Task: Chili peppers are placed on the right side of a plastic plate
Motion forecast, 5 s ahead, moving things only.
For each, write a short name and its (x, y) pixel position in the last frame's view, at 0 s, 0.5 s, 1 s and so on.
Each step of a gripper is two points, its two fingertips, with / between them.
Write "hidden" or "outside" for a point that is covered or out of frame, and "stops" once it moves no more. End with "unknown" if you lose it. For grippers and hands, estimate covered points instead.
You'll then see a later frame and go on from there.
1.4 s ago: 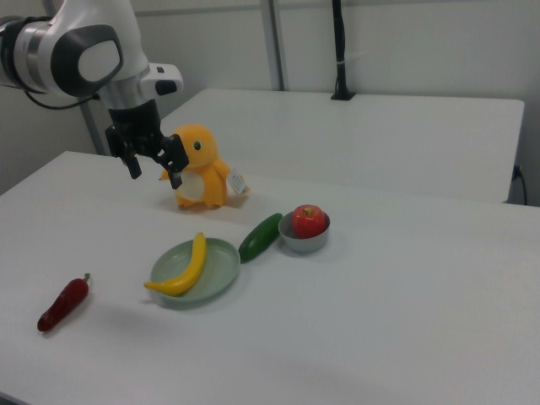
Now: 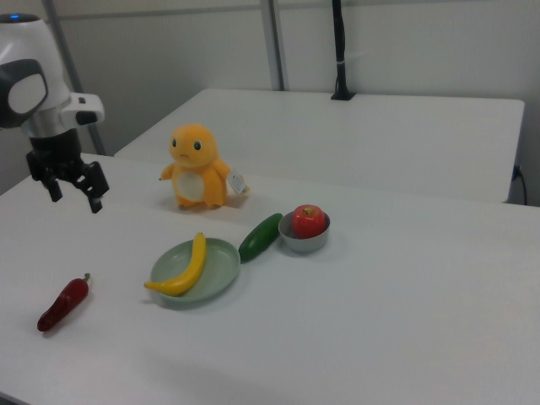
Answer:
red chili pepper: (65, 303) (65, 303) (65, 303) (65, 304) (66, 305) (74, 295) (93, 267) (134, 256) (178, 261) (213, 274) (246, 286)
gripper: (98, 210)/(62, 200) (78, 238)/(43, 228) (81, 274)/(46, 265) (87, 298)/(53, 292) (85, 308)/(52, 305) (81, 309)/(66, 307) (101, 280)/(87, 277) (142, 251)/(129, 247) (203, 257)/(189, 252) (247, 279)/(233, 274) (260, 288)/(246, 283)

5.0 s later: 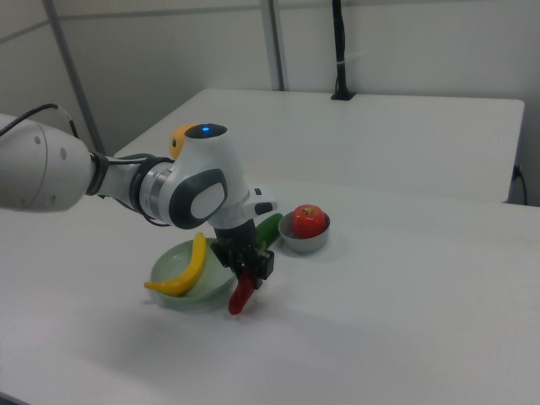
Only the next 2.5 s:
gripper: (260, 288)/(246, 283) (267, 286)/(235, 277) (264, 260)/(229, 251) (238, 226)/(203, 217) (193, 194)/(157, 187) (199, 182)/(163, 173)

